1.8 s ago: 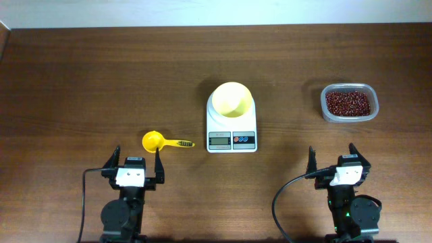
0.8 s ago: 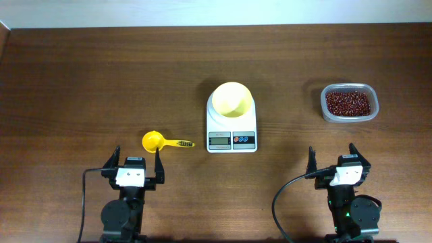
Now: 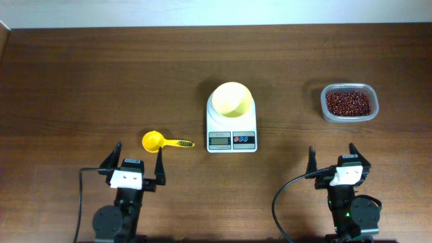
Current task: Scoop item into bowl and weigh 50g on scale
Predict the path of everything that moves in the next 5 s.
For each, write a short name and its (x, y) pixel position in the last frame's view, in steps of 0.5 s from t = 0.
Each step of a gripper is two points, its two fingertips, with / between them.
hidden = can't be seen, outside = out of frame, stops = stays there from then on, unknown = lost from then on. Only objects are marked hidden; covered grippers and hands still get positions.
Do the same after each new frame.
yellow measuring scoop: (164, 142) (164, 142) (164, 142) (164, 142) (164, 142) (164, 142) (164, 142) (165, 141) (161, 143) (164, 131) (182, 115)
robot's left gripper: (121, 143)/(159, 148) (101, 140)/(143, 140) (116, 115)/(155, 117) (145, 115)/(175, 110) (132, 166)/(142, 135) (144, 160)/(150, 140) (148, 158)/(151, 148) (153, 155)/(155, 149) (151, 155)/(151, 155) (145, 138)/(145, 138) (171, 120)/(171, 120)

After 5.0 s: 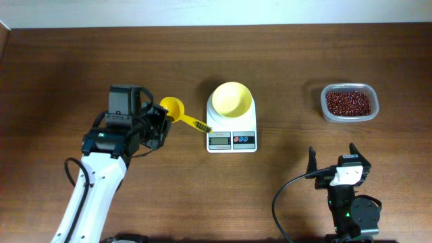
yellow measuring scoop: (182, 115) (173, 109) (171, 105) (174, 108) (176, 107) (179, 106) (184, 107) (193, 108) (219, 110) (220, 109) (225, 111)
robot's left gripper: (171, 120)/(171, 120) (163, 119)/(163, 119) (155, 110)/(155, 110) (158, 110)/(158, 110) (161, 112)/(161, 112) (163, 109)/(163, 109) (164, 109)/(164, 109) (180, 111)/(180, 111) (205, 110)/(205, 110) (207, 109)/(207, 109) (212, 111)/(212, 111)
robot's right gripper: (312, 148)/(350, 145) (307, 148)/(344, 143) (269, 183)/(294, 152) (280, 168)/(304, 145) (283, 164)/(308, 143) (278, 158)/(299, 138) (256, 137)/(265, 120) (221, 127)/(232, 118) (226, 119)/(233, 116) stops

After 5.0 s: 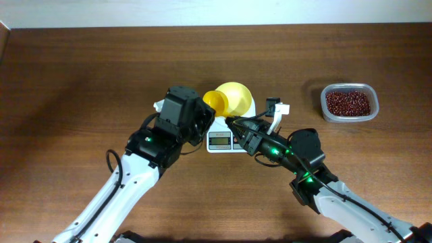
yellow measuring scoop: (225, 111) (225, 112) (225, 113) (226, 114) (226, 114) (251, 111) (291, 107) (304, 77) (321, 66) (338, 73) (340, 72)
robot's left gripper: (212, 111)/(212, 111) (213, 112)/(213, 112) (212, 113)/(212, 113) (212, 114)/(212, 114) (209, 120)/(214, 110) (189, 106)/(203, 90) (168, 107)/(189, 82) (161, 105)/(182, 80) (135, 81)/(156, 55) (122, 76)/(145, 55) (186, 78)/(189, 77)
robot's right gripper: (228, 119)/(231, 118) (228, 119)/(230, 118) (229, 119)/(230, 119) (229, 119)/(229, 119) (229, 120)/(229, 120) (258, 107)/(258, 107) (292, 111)/(292, 111) (303, 84)/(303, 84) (317, 68)/(317, 68) (333, 75)/(333, 75) (333, 72)/(333, 72)

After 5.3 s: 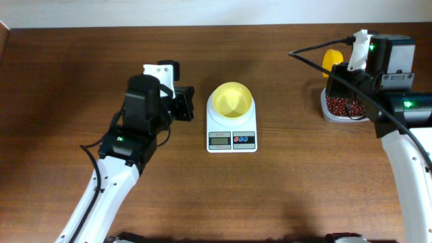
yellow measuring scoop: (340, 71) (340, 66) (340, 65) (339, 65) (339, 65) (338, 65) (338, 65) (341, 50) (346, 30) (341, 60) (339, 85)
robot's left gripper: (193, 90)/(193, 90) (232, 120)/(232, 120) (237, 132)/(237, 132) (237, 137)/(237, 137) (237, 137)/(237, 137) (238, 136)/(238, 136) (237, 138)/(237, 138) (239, 118)/(239, 118) (190, 76)/(190, 76) (235, 145)/(235, 145) (238, 145)/(238, 145)
robot's right gripper: (333, 71)/(333, 71) (333, 67)/(333, 67) (333, 67)/(333, 67) (332, 67)/(332, 67) (330, 67)/(330, 67) (330, 67)/(330, 67) (330, 67)/(330, 67) (331, 57)/(331, 57) (337, 14)/(337, 14) (320, 38)/(320, 38) (338, 88)/(338, 88)

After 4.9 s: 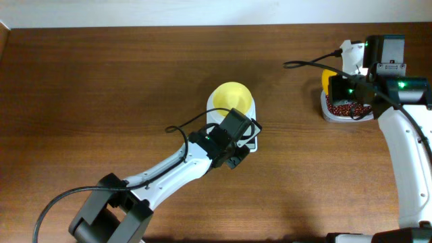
yellow measuring scoop: (337, 85) (345, 86) (346, 84) (346, 84) (346, 83) (346, 82) (346, 81) (346, 81) (346, 81) (345, 80) (343, 77)
robot's left gripper: (238, 146)/(238, 146) (239, 142)/(239, 142) (236, 137)/(236, 137) (237, 137)/(237, 137) (238, 138)/(238, 138) (239, 133)/(239, 133) (239, 142)/(239, 142) (239, 138)/(239, 138) (239, 137)/(239, 137) (239, 138)/(239, 138) (216, 99)/(216, 99)
robot's right gripper: (334, 86)/(334, 86) (343, 87)/(343, 87) (343, 85)/(343, 85) (343, 85)/(343, 85) (343, 84)/(343, 84) (343, 84)/(343, 84) (343, 83)/(343, 83) (343, 83)/(343, 83) (343, 83)/(343, 83) (343, 83)/(343, 83) (339, 77)/(339, 77)

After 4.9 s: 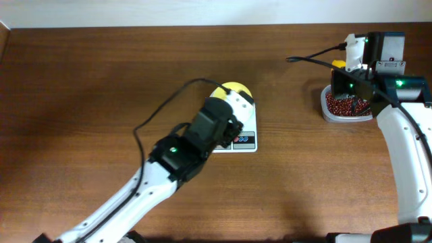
yellow measuring scoop: (344, 77) (342, 76) (336, 75) (332, 73) (323, 70) (321, 70) (321, 70) (321, 72) (321, 95) (338, 100) (346, 105)
robot's left gripper: (231, 108)/(231, 108) (140, 77)/(141, 78) (153, 102)/(185, 115) (156, 128)/(180, 157) (160, 135)/(180, 169) (164, 133)/(182, 164) (168, 132)/(185, 163) stops
robot's right gripper: (340, 78)/(340, 78) (337, 77)/(337, 77) (331, 76)/(331, 76) (328, 75)/(328, 75) (316, 72)/(317, 72) (315, 72)/(316, 72) (315, 72)/(316, 72) (315, 74)/(315, 74) (317, 96)/(317, 96) (372, 93)/(372, 93) (345, 105)/(346, 105)

